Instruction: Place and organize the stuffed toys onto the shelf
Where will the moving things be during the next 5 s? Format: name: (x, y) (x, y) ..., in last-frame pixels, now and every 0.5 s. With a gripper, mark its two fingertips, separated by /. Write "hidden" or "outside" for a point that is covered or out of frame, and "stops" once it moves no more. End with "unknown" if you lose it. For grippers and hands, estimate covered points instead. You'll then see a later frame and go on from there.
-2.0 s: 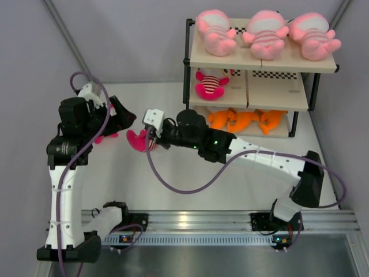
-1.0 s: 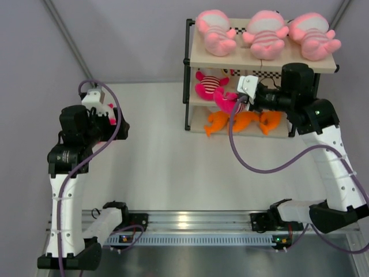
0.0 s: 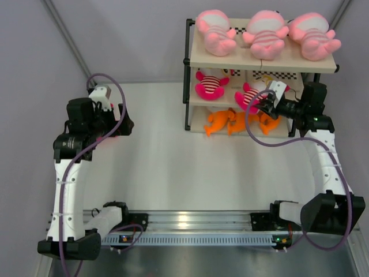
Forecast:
white and magenta striped plush toy: (257, 94) (263, 91) (269, 88) (271, 88) (271, 88) (269, 87) (247, 84) (246, 84) (251, 84) (251, 84) (250, 78)
robot's left gripper: (111, 124)/(133, 123) (111, 121)/(133, 121) (113, 121)/(135, 122) (115, 121)/(136, 122) (116, 121)/(137, 123) (115, 121)/(136, 123) (113, 120)/(135, 122) (113, 120)/(135, 122) (114, 119)/(135, 122) (92, 137)/(115, 140) (84, 144)/(106, 145)
robot's right gripper: (254, 104)/(254, 103) (259, 99)/(263, 94) (262, 98)/(278, 88) (265, 87)/(286, 91) (262, 89)/(279, 102) (263, 92)/(266, 94) (250, 92)/(253, 91) (248, 92)/(261, 90) (254, 95)/(269, 91) (249, 107)/(253, 106) (248, 96)/(252, 97)

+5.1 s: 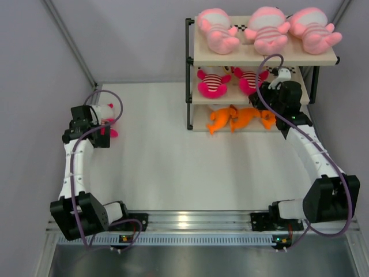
white and magenta striped plush toy: (104, 122) (104, 122) (108, 118) (116, 110) (126, 91) (127, 96) (133, 98) (170, 112) (234, 119) (279, 120) (293, 100)
robot's left gripper: (82, 144)/(104, 145) (85, 133)/(104, 131) (94, 129)/(109, 127) (114, 119)/(115, 119) (126, 104)/(126, 103) (127, 108)/(128, 108) (127, 108)/(128, 108) (118, 116)/(131, 113) (115, 121)/(130, 118) stops
robot's right gripper: (250, 96)/(253, 96) (252, 95)/(260, 95) (254, 101)/(267, 99) (238, 98)/(254, 91) (164, 142)/(171, 122) (139, 137)/(146, 115) (133, 123)/(134, 121) (169, 118)/(169, 117) (229, 134)/(229, 133) (281, 133)/(281, 133) (291, 112)/(291, 111)

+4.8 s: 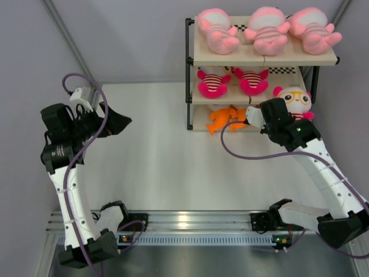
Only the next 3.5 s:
white and magenta striped plush toy: (294, 108) (292, 90) (292, 79) (288, 77) stops
robot's left gripper: (115, 121)/(130, 119) (115, 121)/(131, 118) (116, 120)/(130, 118) (115, 120)/(130, 117) (113, 120)/(129, 119) (109, 124)/(127, 125) (117, 156)/(133, 157) (105, 149)/(125, 149)
robot's right gripper: (289, 123)/(290, 122) (290, 103)/(290, 102) (288, 86)/(288, 85) (286, 95)/(288, 84) (290, 114)/(301, 98) (267, 134)/(292, 123) (254, 146)/(275, 138) (255, 144)/(277, 139)

